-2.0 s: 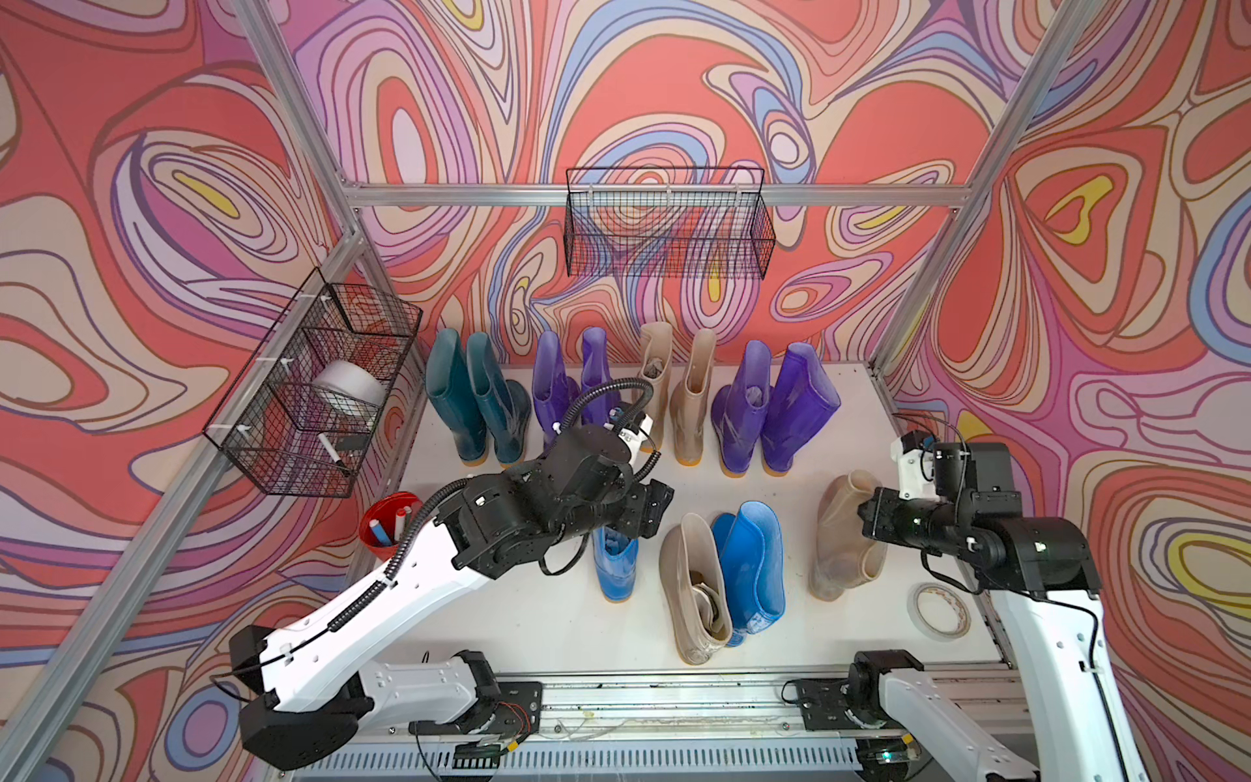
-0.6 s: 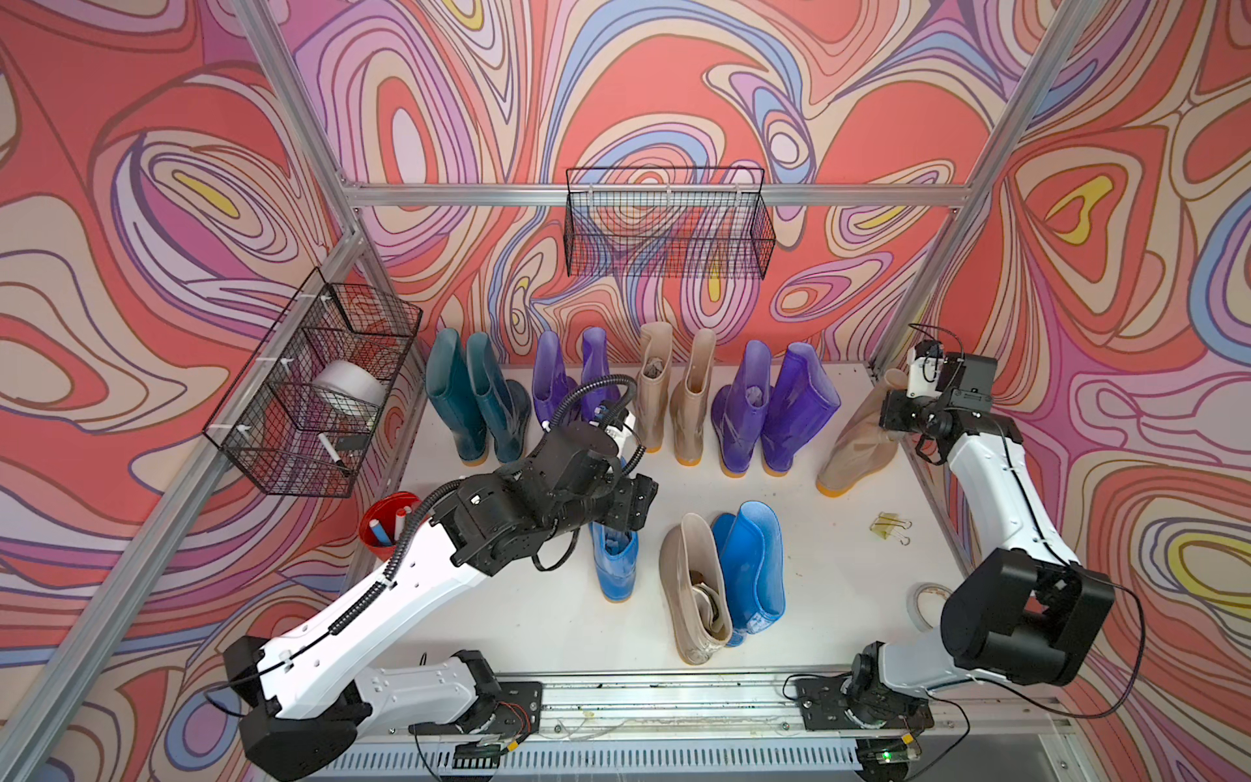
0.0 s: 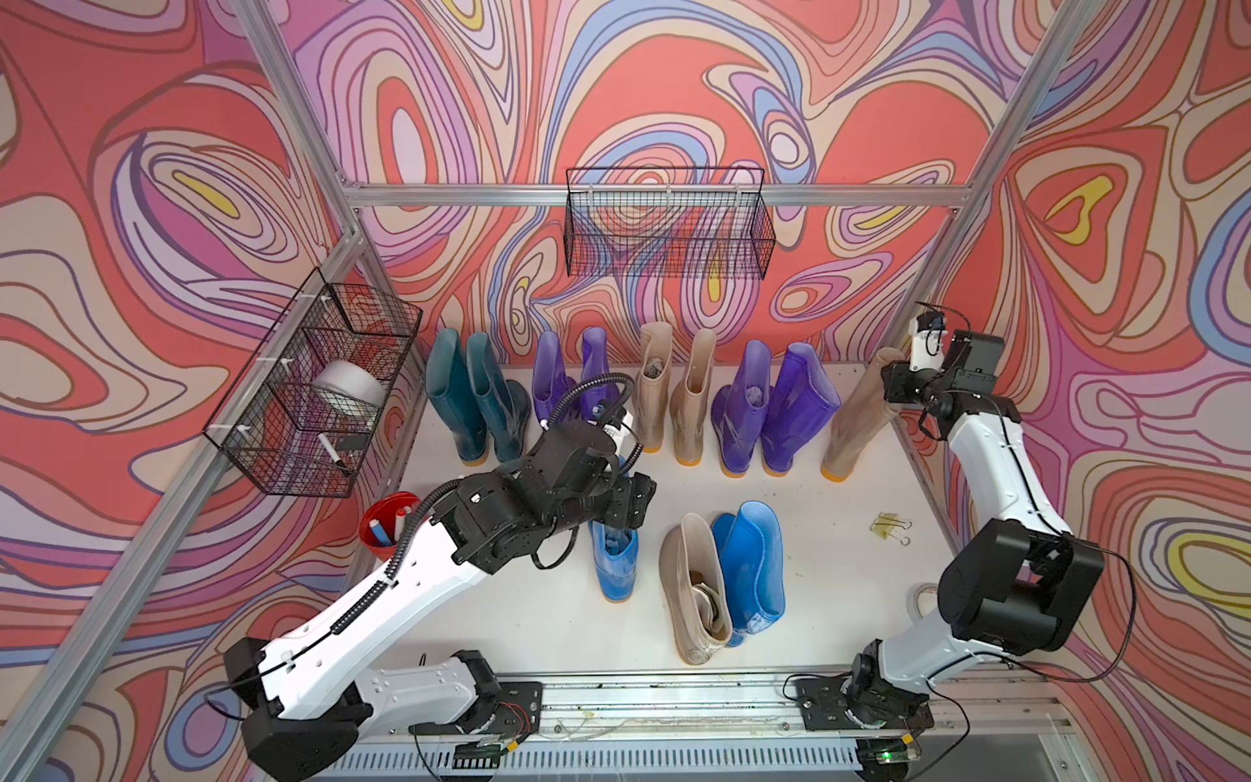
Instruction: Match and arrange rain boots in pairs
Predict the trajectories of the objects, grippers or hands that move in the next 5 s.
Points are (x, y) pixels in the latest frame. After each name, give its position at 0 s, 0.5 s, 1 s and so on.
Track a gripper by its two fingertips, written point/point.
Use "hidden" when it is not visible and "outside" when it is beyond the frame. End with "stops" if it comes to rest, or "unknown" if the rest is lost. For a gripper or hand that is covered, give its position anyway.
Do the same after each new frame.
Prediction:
beige rain boot: (862, 414) (864, 414) (866, 414) (862, 410) (862, 405) (872, 403) (879, 398) (882, 393) stops
robot's left gripper: (611, 474)/(654, 487) (611, 479)/(653, 492) (608, 481)/(650, 495) (606, 486)/(648, 500) (605, 487)/(647, 500) (605, 487)/(647, 500) (604, 486)/(646, 500) (603, 484)/(645, 497) (604, 473)/(647, 489) (630, 483)/(673, 505) (667, 508)/(705, 531)
robot's right gripper: (882, 371)/(900, 371) (877, 369)/(918, 374) (848, 434)/(890, 446) (840, 444)/(878, 460) (848, 441)/(869, 449) (872, 444)/(880, 447) (886, 428)/(892, 431) (885, 423)/(897, 428) (887, 410)/(916, 422) (864, 436)/(894, 450) (837, 468)/(864, 480)

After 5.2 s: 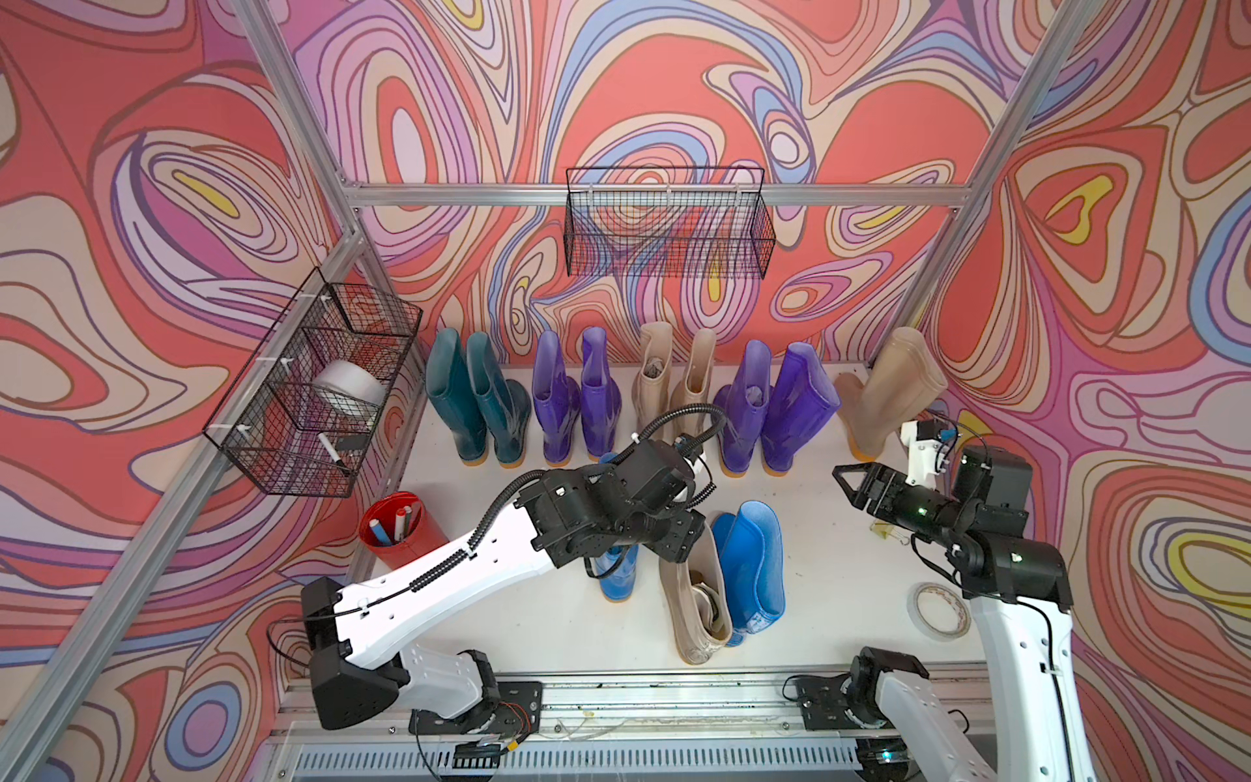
beige rain boot: (694, 588) (694, 586) (695, 527) (719, 447) (723, 393) (731, 358) (727, 356) (733, 352) (740, 352) (742, 364) (758, 361)
robot's left gripper: (668, 511)/(701, 531) (695, 521)/(696, 521) (695, 472)/(696, 473) (725, 371)/(727, 372) (724, 295)/(726, 296) (723, 263)/(725, 264) (724, 258)/(725, 258) (722, 256)/(724, 257) (725, 263)/(727, 263) (726, 259)/(731, 260) (652, 251)/(693, 257)
robot's right gripper: (835, 471)/(862, 482) (829, 473)/(855, 483) (827, 463)/(854, 469) (834, 439)/(863, 435) (822, 433)/(847, 420) (741, 463)/(768, 434) (704, 447)/(743, 414) (720, 411)/(764, 379) (707, 389)/(749, 365) (754, 368)/(759, 365) (770, 377)/(774, 376)

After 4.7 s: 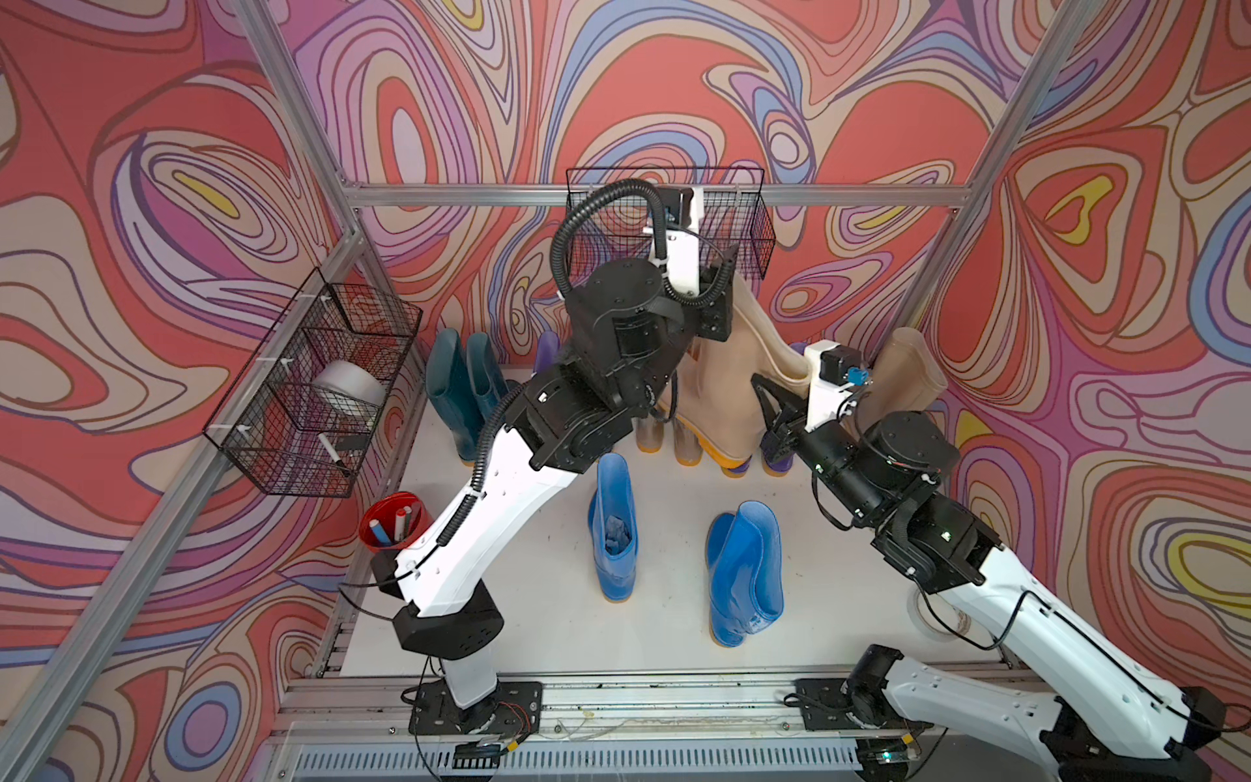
beige rain boot: (741, 371) (770, 354) (844, 336) (890, 345) (889, 357) (870, 363) (865, 378) (851, 392) (844, 390) stops
robot's left gripper: (698, 244)/(736, 250) (622, 272)/(662, 279) (606, 304)/(641, 310) (609, 319)/(642, 326) (617, 329)/(648, 337) (620, 334)/(651, 342) (622, 355)/(651, 363) (615, 360)/(643, 368) (606, 380)/(633, 388) (582, 396)/(609, 402) (570, 403)/(598, 409)
robot's right gripper: (755, 376)/(759, 375) (799, 362)/(804, 361) (865, 340)/(870, 339) (916, 352)/(920, 352) (898, 356)/(902, 357) (886, 350)/(889, 350) (883, 370)/(886, 370) (861, 386)/(864, 386) (850, 383)/(852, 384) (842, 393)/(851, 395) (831, 404)/(861, 410)

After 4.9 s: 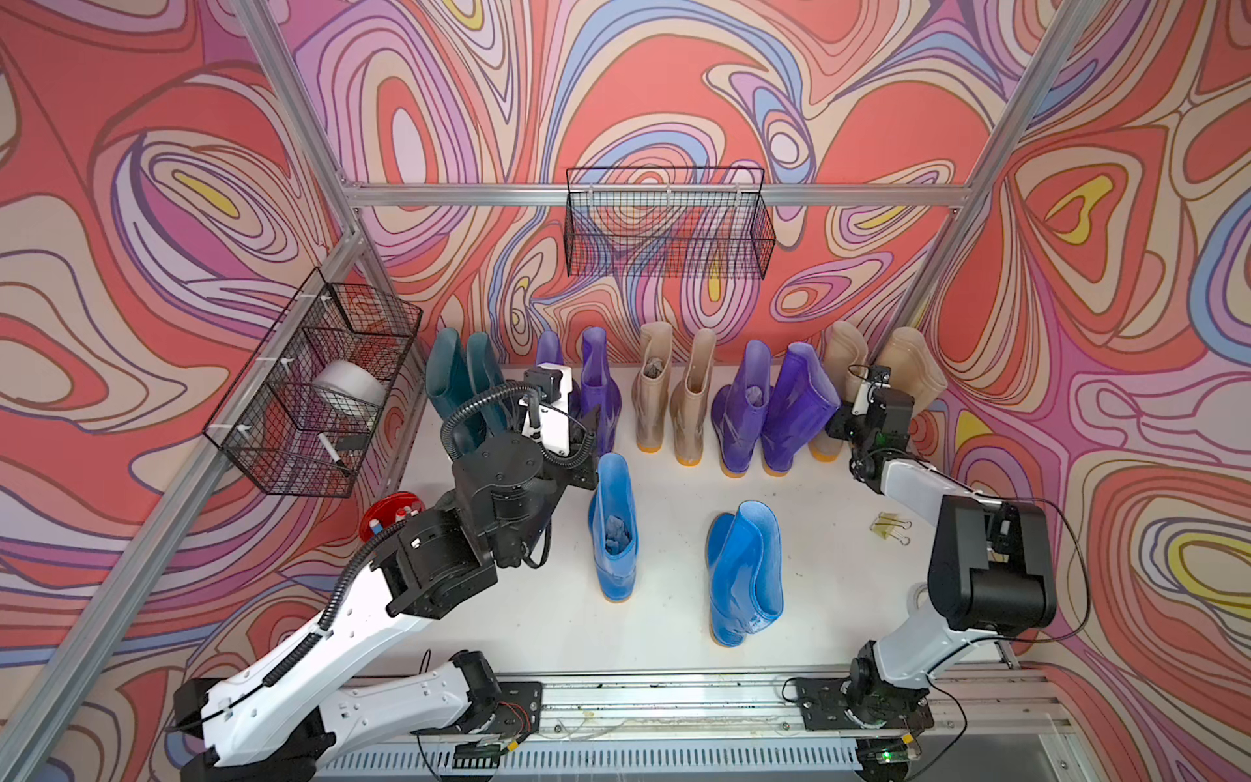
blue rain boot: (745, 573) (745, 573) (745, 573) (745, 573) (745, 573) (745, 573) (739, 570) (717, 553) (682, 532) (668, 524) (665, 524)
robot's left gripper: (573, 401)/(600, 407) (558, 410)/(590, 416) (555, 422)/(587, 430) (565, 426)/(597, 435) (567, 427)/(599, 435) (566, 426)/(599, 434) (561, 430)/(593, 439) (547, 435)/(580, 443) (533, 438)/(567, 446) (526, 441)/(561, 448) (524, 441)/(562, 449)
robot's right gripper: (831, 403)/(858, 408) (838, 400)/(879, 409) (847, 416)/(892, 430) (816, 468)/(851, 481) (785, 507)/(815, 515) (743, 516)/(780, 516) (740, 525)/(751, 524) (713, 505)/(718, 504) (677, 481)/(682, 480) (660, 475)/(665, 474) (649, 465)/(670, 461)

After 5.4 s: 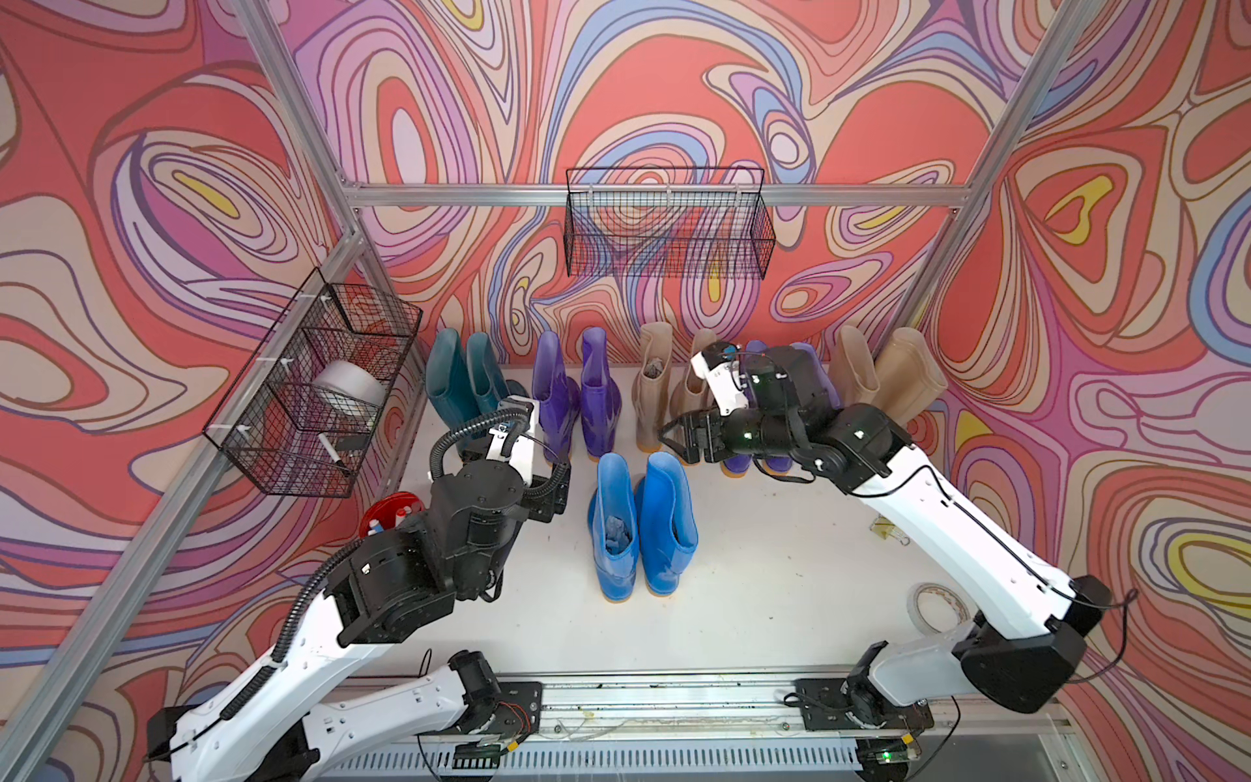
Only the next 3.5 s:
robot's left gripper: (511, 432)/(567, 445) (450, 414)/(521, 415) (432, 480)/(488, 464) (448, 500)/(497, 486) (474, 490)/(520, 486) (492, 466)/(536, 469) stops
robot's right gripper: (661, 432)/(697, 423) (779, 437)/(827, 442) (835, 464)/(884, 480) (829, 473)/(877, 485) (806, 466)/(849, 472) (789, 449)/(830, 449) stops

